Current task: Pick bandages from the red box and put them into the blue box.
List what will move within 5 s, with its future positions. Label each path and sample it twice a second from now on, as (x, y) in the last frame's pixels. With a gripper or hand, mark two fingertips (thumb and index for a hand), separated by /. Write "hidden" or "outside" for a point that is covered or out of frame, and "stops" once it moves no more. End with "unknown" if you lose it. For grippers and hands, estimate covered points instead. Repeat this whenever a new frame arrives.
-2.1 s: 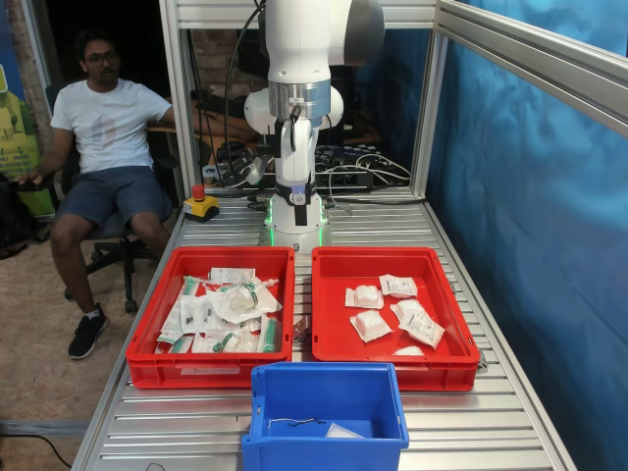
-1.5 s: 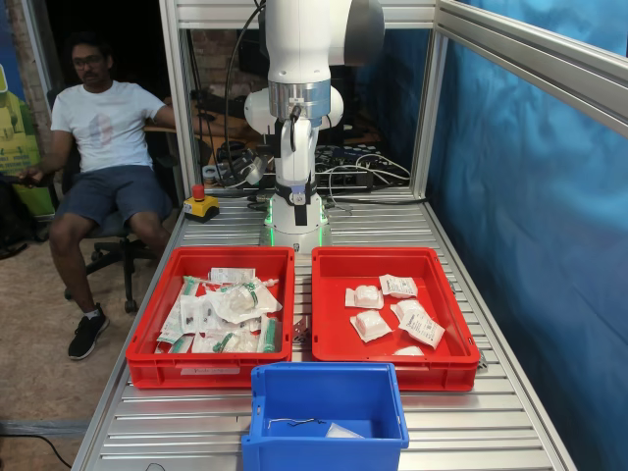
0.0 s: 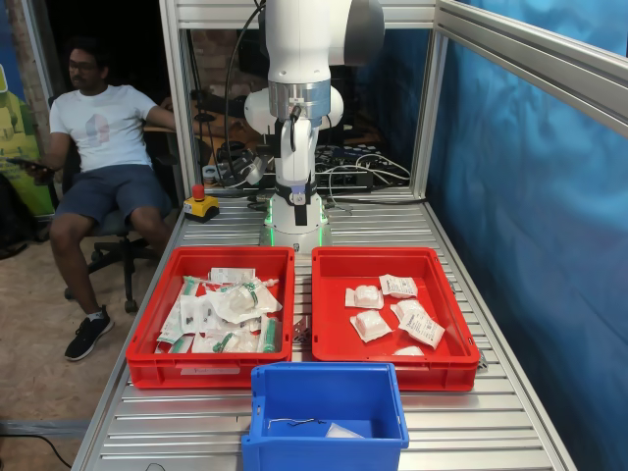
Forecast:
hand on the left: (31, 166)/(25, 170) (54, 158)/(51, 164) (62, 153)/(71, 159) (60, 152)/(71, 158) (57, 151)/(69, 158) (60, 153)/(72, 159) (72, 158)/(83, 162) (77, 158)/(88, 164) stops
hand on the right: outside (146, 32)/(148, 19) (99, 35)/(94, 26) (92, 47)/(87, 40) outside (98, 79)/(93, 76) (83, 151)/(76, 163) (91, 159)/(82, 165) stops
gripper: (303, 196)/(299, 216) (304, 198)/(299, 218) (317, 211)/(316, 233) (341, 249)/(346, 271) (352, 269)/(360, 294) (370, 272)/(382, 298) (390, 279)/(406, 304) (405, 286)/(424, 310) (410, 293)/(430, 318) (411, 298)/(432, 324) (413, 308)/(434, 334)

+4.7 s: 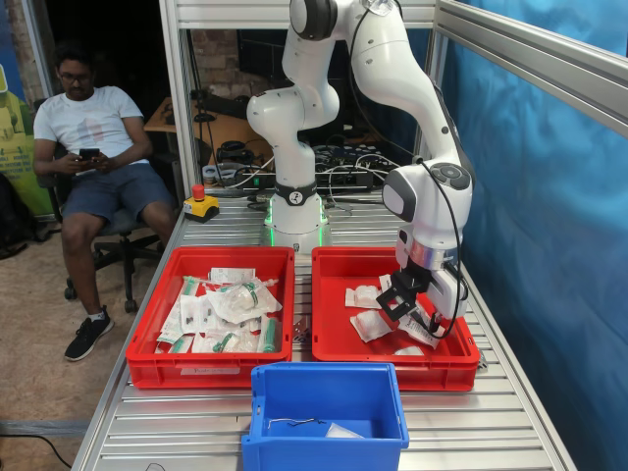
white bandage packet with printed label: (422, 328) (421, 331) (421, 334) (421, 337) (422, 339) (423, 340) (418, 338) (393, 319) (361, 292) (334, 282) (323, 295)
gripper: (412, 301)/(432, 326) (415, 312)/(436, 338) (416, 317)/(438, 342) (420, 320)/(437, 340) (426, 324)/(435, 335) (431, 329)/(434, 331) (426, 328)/(429, 331) (405, 312)/(407, 315) (371, 282)/(372, 285) (329, 261)/(329, 264) (312, 270)/(312, 272)

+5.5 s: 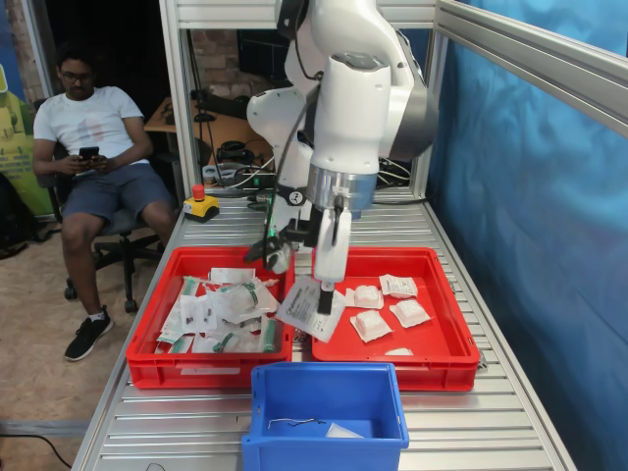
white bandage packet with printed label: (311, 308) (316, 317) (319, 323) (314, 325) (309, 387) (306, 428) stops
gripper: (324, 299)/(324, 302) (331, 314)/(331, 317) (332, 314)/(332, 317) (325, 313)/(325, 315) (323, 310)/(322, 317) (323, 306)/(321, 321) (323, 302)/(321, 326) (332, 301)/(331, 324) (368, 290)/(376, 310) (407, 282)/(424, 300) (438, 238)/(465, 257)

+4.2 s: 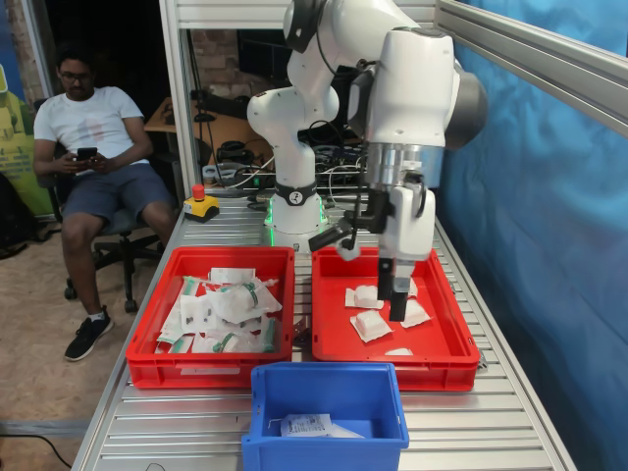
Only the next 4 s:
hand on the right: (92, 157)/(83, 163) (94, 157)/(85, 163) (95, 158)/(86, 164) (96, 158)/(86, 164) (97, 158)/(87, 164) (97, 158)/(87, 164) (97, 158)/(87, 164) (117, 149)/(112, 154) (201, 117)/(213, 113)
gripper: (384, 289)/(395, 307) (421, 263)/(442, 282) (449, 224)/(479, 242) (447, 202)/(478, 219) (411, 203)/(437, 224) (373, 220)/(391, 246) (322, 226)/(328, 254) (294, 223)/(293, 250) (293, 222)/(291, 249)

